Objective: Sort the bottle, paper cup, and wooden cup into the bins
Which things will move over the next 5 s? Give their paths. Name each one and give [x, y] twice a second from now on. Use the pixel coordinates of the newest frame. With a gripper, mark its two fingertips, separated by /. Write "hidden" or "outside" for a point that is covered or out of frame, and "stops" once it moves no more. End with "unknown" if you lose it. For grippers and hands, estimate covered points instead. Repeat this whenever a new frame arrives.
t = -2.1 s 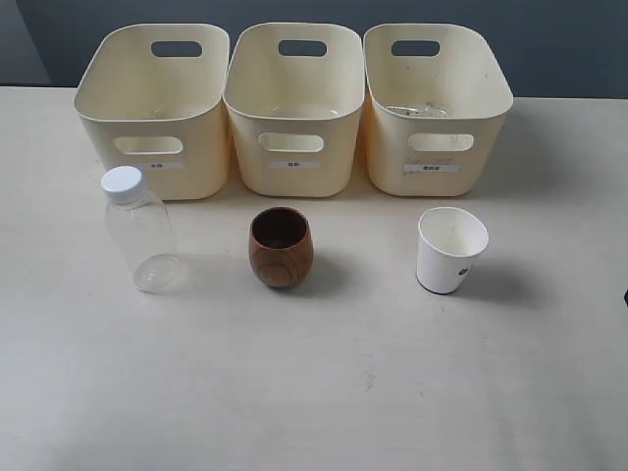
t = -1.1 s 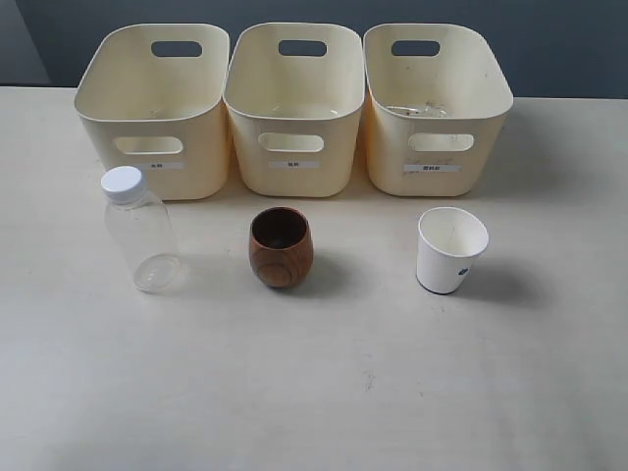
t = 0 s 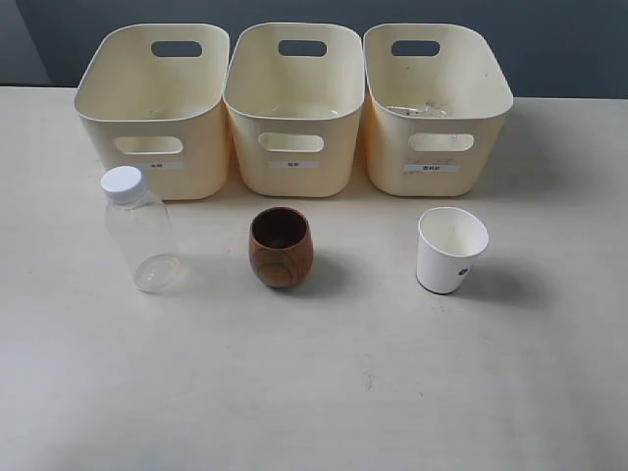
white paper cup: [451, 250] [451, 250] [451, 250] [451, 250] [451, 250] [451, 250] [451, 250] [451, 250] [453, 251] [455, 253] [423, 200]
black robot gripper: outside outside outside [571, 167]/[585, 146] [490, 202]/[504, 172] [487, 215]/[492, 185] [482, 222]/[484, 192] [469, 222]/[465, 202] [475, 232]/[468, 214] [481, 243]/[472, 227] [453, 194]/[443, 178]

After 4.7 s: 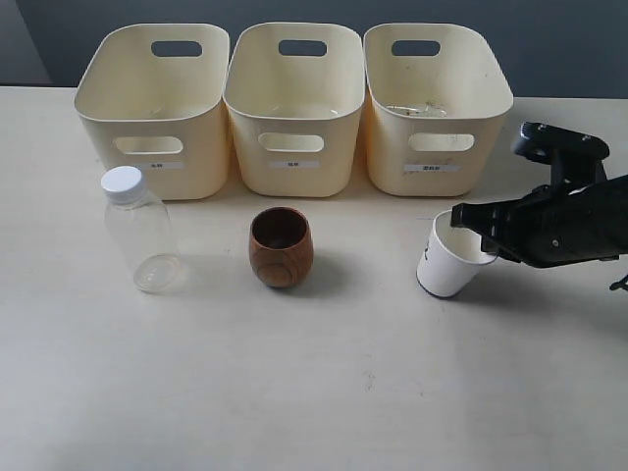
white paper cup: [455, 253] [401, 165] [347, 77] [313, 42] [297, 60] [303, 138] [303, 143] hidden hidden [303, 144] [303, 144]
black robot gripper: [483, 247]/[473, 232] [433, 158]/[423, 142] [383, 69]/[373, 52] [345, 39]/[336, 22] [321, 48]/[312, 31] [313, 55]/[303, 33] [287, 54]/[305, 53] [278, 116]/[316, 120] [287, 177]/[329, 177] [294, 212]/[334, 216] [294, 217]/[331, 224]

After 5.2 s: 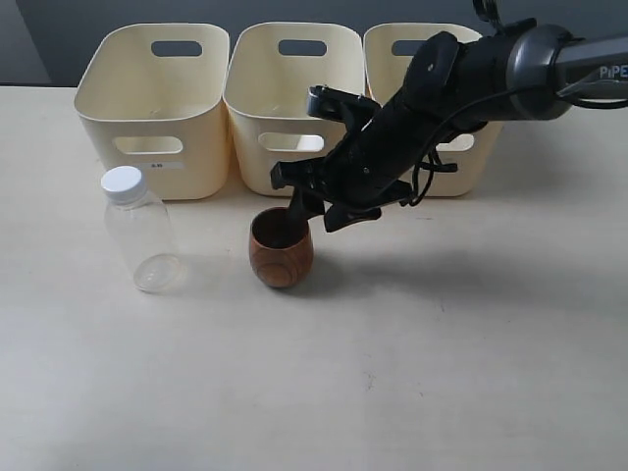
brown wooden cup: [281, 247] [273, 249] [256, 225] [165, 67] [141, 29] [172, 72] [197, 94] [198, 92] hidden hidden hidden
black robot gripper: [294, 219]/[330, 228] [287, 230]/[308, 244] [269, 206]/[283, 220] [181, 59]/[195, 73] [157, 28]/[171, 43] [158, 35]/[170, 48] [148, 52]/[175, 61] [107, 98]/[161, 102] [79, 157]/[137, 156] [92, 181]/[147, 176] [95, 192]/[150, 186]

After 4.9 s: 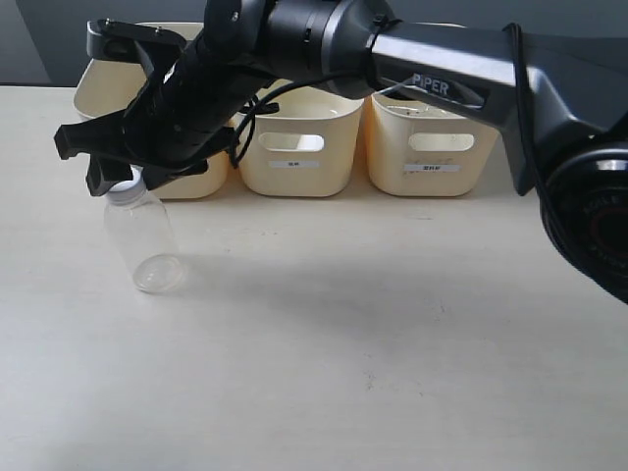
clear plastic bottle with white cap: [140, 231] [140, 231] [141, 230] [143, 229] [141, 229] [136, 231] [160, 196] [235, 123] [331, 43] [433, 10] [447, 23]
black robot gripper: [95, 192]/[150, 186] [95, 190]/[150, 185] [96, 190]/[151, 183] [96, 190]/[151, 181] [94, 188]/[149, 180] [98, 188]/[150, 180] [117, 160]/[169, 146] [183, 87]/[237, 69] [240, 12]/[292, 0] outside outside

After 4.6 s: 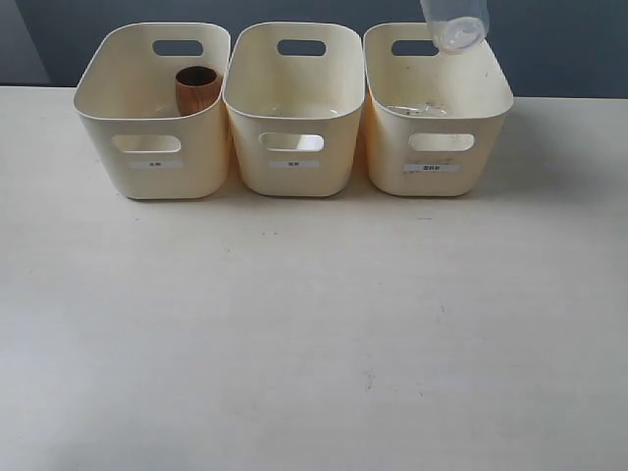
clear plastic bottle with white cap: [453, 4] [445, 28] [437, 52] hidden hidden hidden hidden hidden hidden hidden hidden
black robot gripper: outside outside [394, 18]/[436, 18] [386, 26]/[432, 20] [384, 39]/[431, 28] [418, 57]/[448, 58] [477, 82]/[501, 86] [548, 165]/[569, 175] [587, 265]/[615, 280] [509, 283]/[596, 277] [484, 295]/[579, 277]

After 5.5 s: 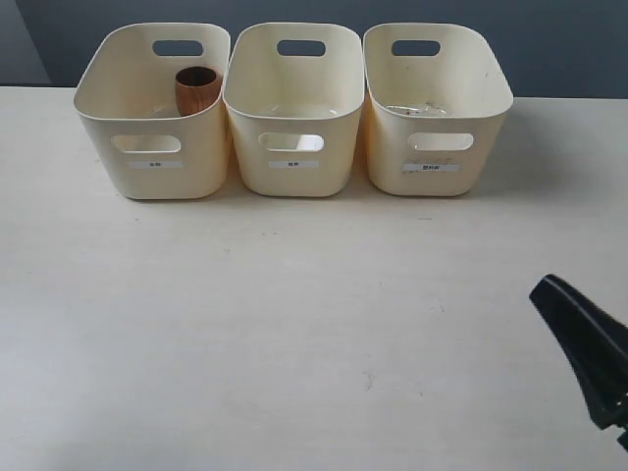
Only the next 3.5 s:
black robot gripper: [538, 285]/[626, 265] [603, 265]/[626, 250] outside outside outside outside outside outside

